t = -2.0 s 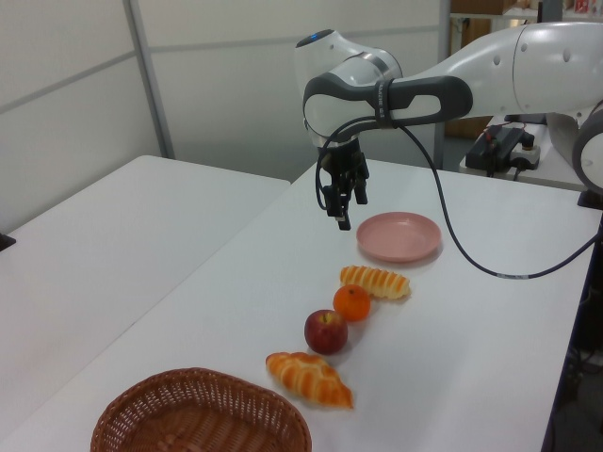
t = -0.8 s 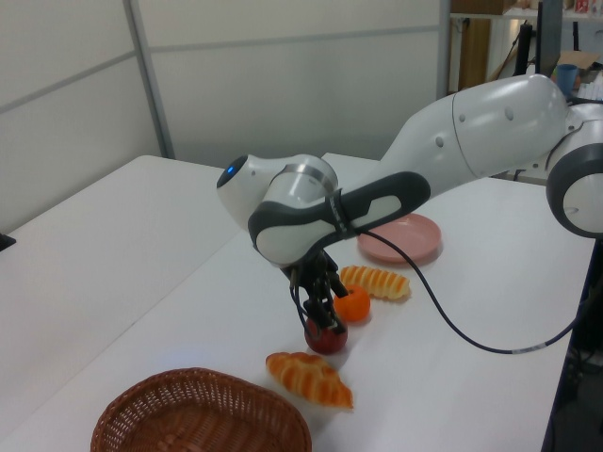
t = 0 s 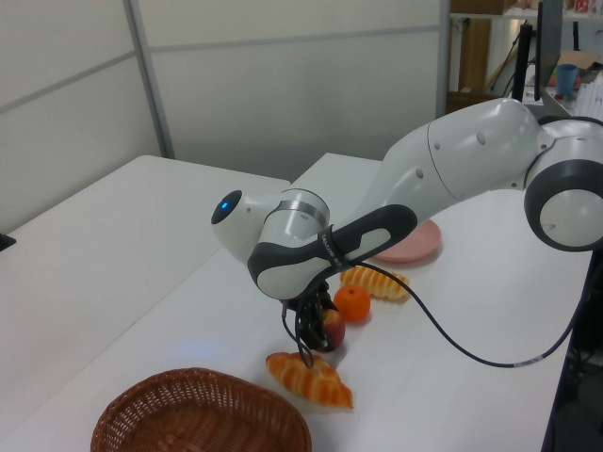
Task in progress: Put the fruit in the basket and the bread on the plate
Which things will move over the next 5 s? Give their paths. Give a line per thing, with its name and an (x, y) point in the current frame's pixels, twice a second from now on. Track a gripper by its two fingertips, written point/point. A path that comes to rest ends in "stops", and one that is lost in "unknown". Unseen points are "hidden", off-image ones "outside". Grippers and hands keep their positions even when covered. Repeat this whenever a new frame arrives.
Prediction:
red apple: (323, 330) (275, 317) (249, 385) (250, 409) (252, 417) stops
orange: (351, 303) (351, 303) (351, 303) (351, 303) (351, 303) (353, 302) (357, 298) (351, 298) (280, 310) (209, 371) (205, 396)
gripper: (334, 314)/(331, 348) (290, 302)/(283, 336) (265, 395)/(261, 446) (260, 369)/(249, 419) (300, 264)/(280, 299) (357, 263)/(344, 296) (363, 276)/(352, 310) (361, 283)/(354, 311) (288, 293)/(278, 323) (206, 361)/(193, 396) (205, 349)/(190, 393)

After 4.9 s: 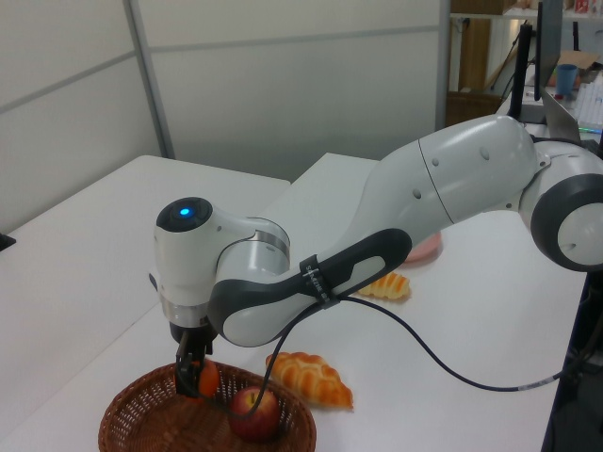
orange: (198, 379) (223, 439) (216, 450) stops
croissant: (310, 379) (310, 379) (310, 379) (310, 379) (309, 373) (307, 341) (334, 243) (401, 222) (401, 232) (400, 238) (400, 238)
gripper: (206, 354)/(192, 394) (227, 312)/(209, 351) (307, 315)/(300, 350) (307, 351)/(304, 383) (309, 361)/(307, 375) (308, 342)/(307, 348) (338, 234)/(336, 237) (405, 212)/(403, 216) (404, 212)/(395, 226) (370, 217)/(357, 241) (355, 267)/(346, 296)

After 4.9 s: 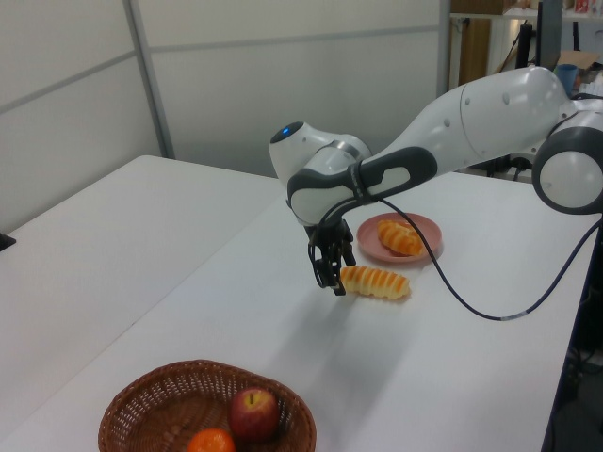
long striped bread roll: (375, 282) (375, 282) (376, 285) (374, 282) (397, 244) (407, 217) (400, 219) stops
gripper: (352, 265)/(342, 292) (362, 267)/(354, 295) (363, 277)/(360, 290) (362, 277)/(361, 282) (389, 214)/(386, 218) (408, 195)/(404, 199) (402, 199)/(389, 213) (385, 185)/(368, 206) (339, 185)/(322, 209) (347, 186)/(329, 208) (348, 185)/(330, 207)

